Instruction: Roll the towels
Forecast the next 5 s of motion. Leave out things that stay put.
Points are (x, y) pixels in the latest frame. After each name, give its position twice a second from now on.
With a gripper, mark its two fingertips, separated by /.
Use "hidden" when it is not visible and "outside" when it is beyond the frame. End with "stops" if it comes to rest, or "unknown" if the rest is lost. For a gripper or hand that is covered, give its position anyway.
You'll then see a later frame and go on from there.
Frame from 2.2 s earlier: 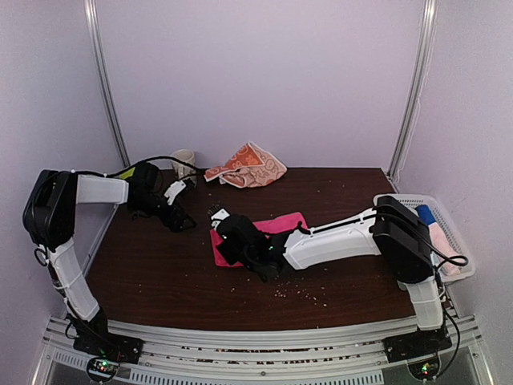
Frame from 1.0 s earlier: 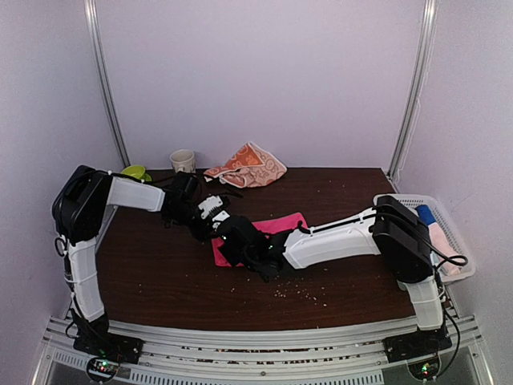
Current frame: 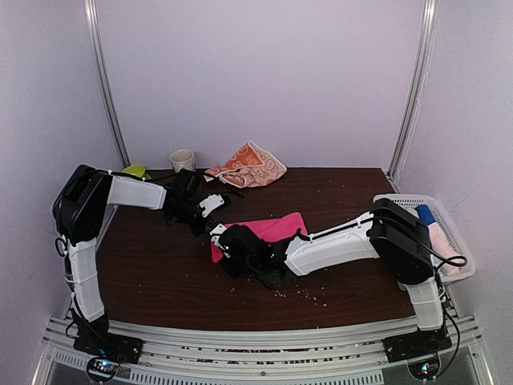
robot's left gripper: (214, 226)/(216, 229) (213, 226)/(214, 229) (208, 221)/(213, 229) (203, 213)/(211, 227) (196, 208)/(206, 222) (202, 198)/(211, 212) (221, 224)/(227, 234) (216, 214)/(225, 228) (210, 204)/(223, 226) (208, 193)/(221, 213) (203, 206)/(214, 220)
robot's right gripper: (226, 250)/(226, 250) (224, 259)/(225, 259) (221, 269)/(227, 261) (221, 273)/(231, 261) (245, 247)/(258, 237) (275, 230)/(278, 229) (281, 231)/(283, 231) (296, 248)/(298, 248) (296, 238)/(304, 238) (285, 212)/(294, 212) (287, 221)/(296, 220)

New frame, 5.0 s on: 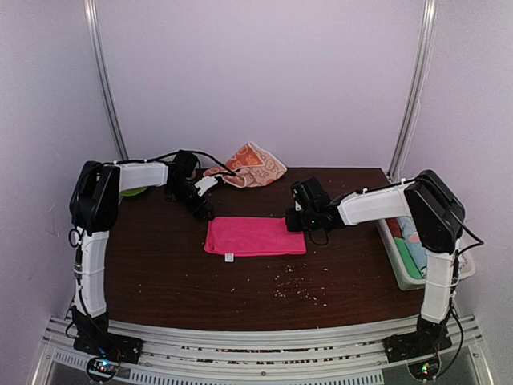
robot's left gripper: (203, 205)/(214, 218) (205, 205)/(217, 218) (210, 208)/(218, 215) (211, 221)/(217, 226) (215, 222)/(215, 222) (212, 218)/(212, 218) (208, 212)/(211, 214) (195, 195)/(210, 208) (221, 218)/(227, 236) (218, 233)/(220, 241) (214, 227)/(217, 240)
robot's right gripper: (287, 221)/(296, 220) (287, 221)/(296, 220) (287, 221)/(296, 221) (287, 221)/(296, 221) (287, 226)/(296, 226) (289, 230)/(298, 229) (288, 230)/(297, 229) (284, 225)/(303, 223) (291, 220)/(311, 216) (295, 248)/(304, 245) (294, 247)/(315, 238)

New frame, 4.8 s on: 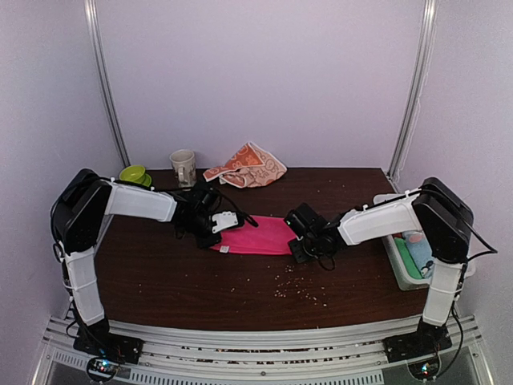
pink towel: (252, 234) (249, 234) (238, 228) (236, 231) (235, 234) (233, 238) (232, 241) stops
robot's left gripper: (216, 233)/(218, 241) (202, 212)/(209, 235) (184, 190)/(196, 214) (174, 182)/(189, 204) (169, 200)/(182, 220) (189, 197)/(201, 217) (181, 192)/(196, 213) (189, 236)/(191, 268) (195, 244)/(194, 277) (196, 247)/(194, 280) (202, 257)/(198, 286)
robot's right gripper: (294, 251)/(309, 245) (291, 213)/(321, 204) (283, 215)/(309, 205) (280, 236)/(305, 222) (260, 269)/(283, 248) (285, 241)/(312, 221) (277, 257)/(297, 229) (252, 288)/(259, 254) (238, 286)/(240, 262) (243, 277)/(243, 276) (238, 275)/(238, 274)

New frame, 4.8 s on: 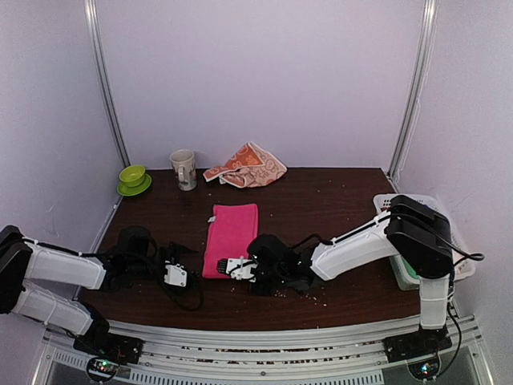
pink towel: (232, 241) (232, 243) (232, 245) (232, 250) stops
robot's left gripper: (199, 252)/(196, 283) (207, 263)/(203, 288) (214, 263)/(211, 280) (215, 276)/(215, 277) (216, 288)/(216, 288) (215, 286)/(215, 287) (214, 287)/(213, 287) (211, 286)/(210, 288) (208, 282)/(207, 286) (208, 279)/(206, 284) (201, 266)/(199, 278)
robot's right gripper: (241, 276)/(242, 275) (235, 274)/(235, 273) (239, 280)/(240, 280) (244, 282)/(245, 277) (252, 298)/(256, 276) (247, 300)/(251, 277) (245, 297)/(247, 284) (242, 293)/(242, 292) (243, 290)/(243, 289) stops

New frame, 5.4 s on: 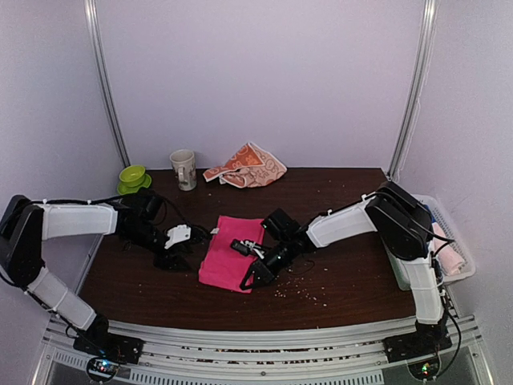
robot's left gripper: (193, 253)/(192, 268) (212, 272)/(212, 272) (215, 278)/(215, 278) (218, 273)/(218, 273) (219, 272)/(219, 273) (219, 272)/(219, 272) (220, 273)/(220, 273) (220, 273)/(220, 273) (220, 273)/(220, 273) (212, 257)/(208, 274) (196, 260)/(192, 284)
robot's right gripper: (243, 287)/(244, 287) (244, 286)/(244, 286) (244, 286)/(244, 286) (243, 285)/(246, 283) (265, 274)/(273, 267) (270, 298)/(276, 274) (252, 299)/(252, 276) (245, 287)/(243, 271) (245, 277)/(245, 273) (244, 282)/(244, 280) (242, 285)/(242, 283)

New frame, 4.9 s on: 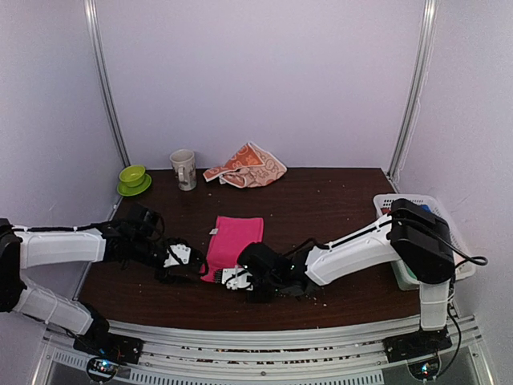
robot's left gripper: (198, 257)/(194, 281) (199, 259)/(196, 282) (205, 269)/(202, 287) (206, 274)/(205, 281) (209, 283)/(209, 284) (208, 281)/(208, 281) (208, 280)/(208, 281) (208, 280)/(208, 281) (208, 280)/(208, 280) (208, 280)/(207, 280) (201, 263)/(198, 272)
robot's right gripper: (243, 284)/(243, 282) (238, 288)/(238, 286) (238, 289)/(238, 287) (240, 290)/(240, 289) (247, 291)/(248, 284) (262, 286)/(264, 270) (251, 302)/(251, 278) (241, 296)/(241, 274) (240, 290)/(241, 275) (242, 281)/(243, 276) (240, 281)/(240, 278)

